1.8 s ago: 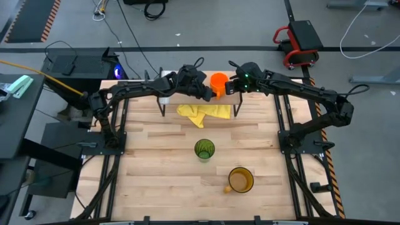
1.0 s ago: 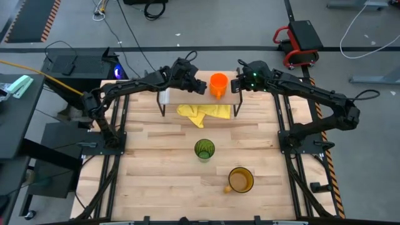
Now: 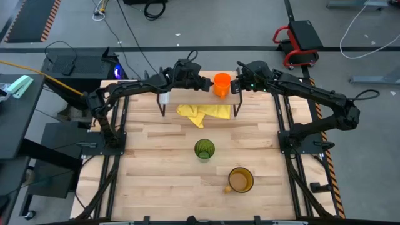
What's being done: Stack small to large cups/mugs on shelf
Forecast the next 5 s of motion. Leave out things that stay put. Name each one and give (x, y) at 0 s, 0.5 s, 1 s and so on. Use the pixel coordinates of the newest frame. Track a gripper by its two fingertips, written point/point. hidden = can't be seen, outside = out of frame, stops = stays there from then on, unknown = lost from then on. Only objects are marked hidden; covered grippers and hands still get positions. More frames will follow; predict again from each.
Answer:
robot's left gripper: (213, 83)/(213, 83) (213, 86)/(213, 86) (200, 97)/(200, 97) (180, 120)/(181, 121) (176, 133)/(176, 134) (179, 135)/(179, 135) (183, 147)/(184, 148) (182, 152)/(182, 152) stops
robot's right gripper: (234, 81)/(234, 81) (233, 83)/(234, 83) (240, 92)/(240, 92) (247, 123)/(247, 123) (254, 142)/(254, 142) (273, 151)/(273, 150) (269, 166)/(271, 161) (248, 168)/(250, 162) (247, 171)/(250, 168) (246, 173)/(249, 170) (245, 174)/(247, 171)

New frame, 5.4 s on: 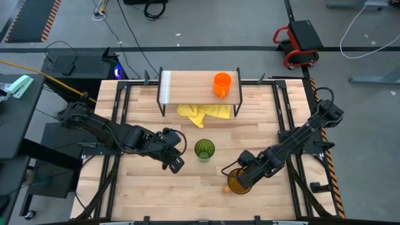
amber glass mug: (239, 181) (238, 179) (234, 168) (237, 169) (241, 153) (236, 125) (222, 109) (209, 98) (201, 90) (201, 88) (201, 87)
robot's left gripper: (180, 153)/(181, 154) (181, 152)/(181, 153) (180, 154)/(180, 155) (180, 155)/(180, 156) (179, 152)/(179, 152) (180, 146)/(181, 146) (181, 129)/(182, 130) (178, 113)/(179, 113) (176, 101)/(176, 101) (179, 89)/(180, 89) (184, 91)/(185, 91)
robot's right gripper: (246, 174)/(247, 173) (244, 170)/(244, 169) (238, 158)/(238, 158) (239, 159)/(239, 158) (243, 141)/(243, 141) (239, 114)/(239, 114) (223, 98)/(223, 98) (210, 91)/(210, 90) (203, 81)/(203, 80) (203, 78)/(203, 78) (203, 77)/(203, 76)

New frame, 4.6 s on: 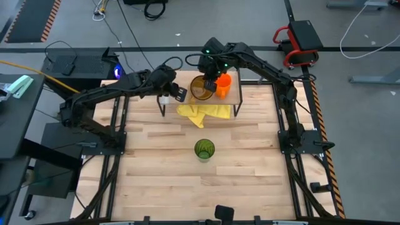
amber glass mug: (201, 88) (201, 86) (201, 86) (201, 86) (201, 86) (201, 85) (200, 85) (197, 85) (195, 84) stops
robot's left gripper: (179, 88)/(180, 88) (185, 91)/(185, 92) (188, 93)/(189, 94) (191, 97)/(192, 98) (192, 98)/(192, 98) (192, 98)/(193, 98) (193, 98)/(193, 99) (192, 98)/(192, 98) (181, 85)/(181, 85) (166, 90)/(166, 90) (168, 90)/(168, 90)
robot's right gripper: (204, 79)/(204, 78) (203, 77)/(203, 76) (203, 76)/(203, 76) (204, 76)/(204, 75) (202, 77)/(202, 76) (202, 75)/(202, 74) (201, 75)/(201, 72) (200, 75)/(201, 71) (204, 67)/(205, 64) (227, 84)/(228, 83) (223, 98)/(223, 97)

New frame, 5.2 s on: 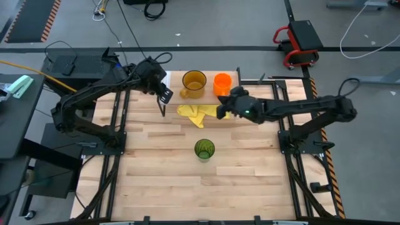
robot's left gripper: (168, 89)/(168, 90) (170, 89)/(170, 89) (170, 88)/(170, 89) (170, 88)/(170, 89) (169, 88)/(170, 89) (170, 88)/(170, 88) (169, 88)/(170, 88) (173, 89)/(173, 90) (175, 91)/(176, 92) (183, 98)/(183, 98) (179, 91)/(179, 91)
robot's right gripper: (219, 97)/(219, 97) (213, 93)/(213, 93) (215, 95)/(215, 95) (218, 95)/(218, 95) (220, 93)/(220, 93) (221, 91)/(221, 91) (219, 92)/(220, 91) (225, 86)/(225, 86) (237, 88)/(237, 88) (235, 90)/(235, 90) (235, 92)/(235, 91)

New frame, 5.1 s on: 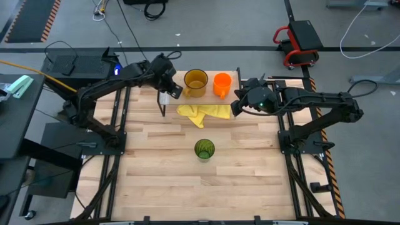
robot's left gripper: (178, 91)/(178, 91) (183, 91)/(183, 91) (189, 93)/(189, 93) (193, 95)/(193, 95) (195, 95)/(195, 95) (195, 94)/(195, 94) (188, 98)/(188, 99) (173, 109)/(173, 110) (175, 125)/(175, 126) (183, 125)/(184, 125) (191, 137)/(192, 138)
robot's right gripper: (235, 92)/(235, 91) (234, 93)/(235, 92) (234, 93)/(235, 92) (232, 89)/(232, 89) (223, 78)/(223, 77) (222, 80)/(223, 80) (226, 88)/(226, 88) (232, 107)/(233, 106) (247, 143)/(247, 142) (239, 155)/(240, 154) (226, 149)/(227, 148)

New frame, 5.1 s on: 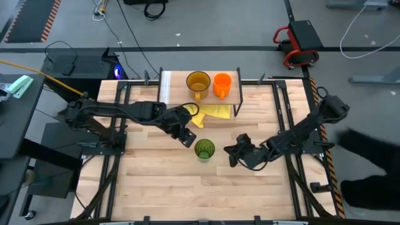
green glass cup: (204, 150) (204, 150) (199, 150) (194, 151) (189, 151) (189, 151) (189, 151) (191, 153) (192, 153) (186, 135) (177, 107)
robot's left gripper: (191, 138)/(192, 138) (189, 138)/(190, 139) (187, 141)/(187, 141) (180, 146)/(180, 146) (179, 145)/(181, 146) (180, 143)/(182, 145) (181, 144)/(184, 146) (184, 145)/(185, 146) (184, 145)/(184, 145) (180, 133)/(180, 133) (169, 101)/(169, 101)
robot's right gripper: (224, 149)/(225, 148) (214, 153)/(215, 152) (204, 152)/(204, 151) (204, 153)/(204, 153) (207, 156)/(208, 155) (207, 157)/(208, 155) (207, 157)/(209, 155) (208, 157)/(209, 155) (208, 158)/(209, 156) (214, 158)/(215, 156) (224, 158)/(225, 155)

